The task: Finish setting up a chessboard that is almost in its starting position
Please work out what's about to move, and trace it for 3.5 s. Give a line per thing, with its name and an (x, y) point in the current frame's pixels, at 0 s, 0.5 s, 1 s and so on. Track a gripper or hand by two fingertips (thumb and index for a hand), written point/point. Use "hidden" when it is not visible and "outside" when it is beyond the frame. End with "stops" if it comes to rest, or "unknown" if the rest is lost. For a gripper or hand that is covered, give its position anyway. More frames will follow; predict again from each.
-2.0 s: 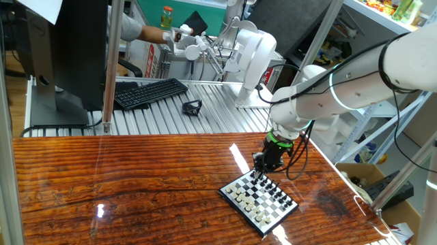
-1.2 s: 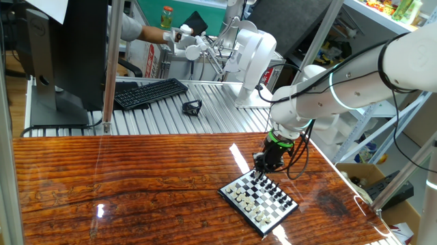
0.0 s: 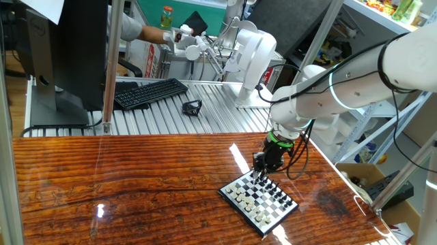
robot gripper: (254, 178)/(259, 180) (254, 178)/(259, 180) (255, 177)/(260, 179) (255, 177)/(260, 179) (255, 176)/(260, 178) (255, 174)/(261, 176) (257, 170)/(262, 172) (258, 165)/(264, 168)
human hand: (178, 35)/(193, 31) (178, 35)/(193, 31) (178, 34)/(193, 31) (178, 34)/(193, 31) (178, 33)/(193, 30) (178, 32)/(193, 29) (179, 29)/(192, 25) (179, 26)/(192, 22)

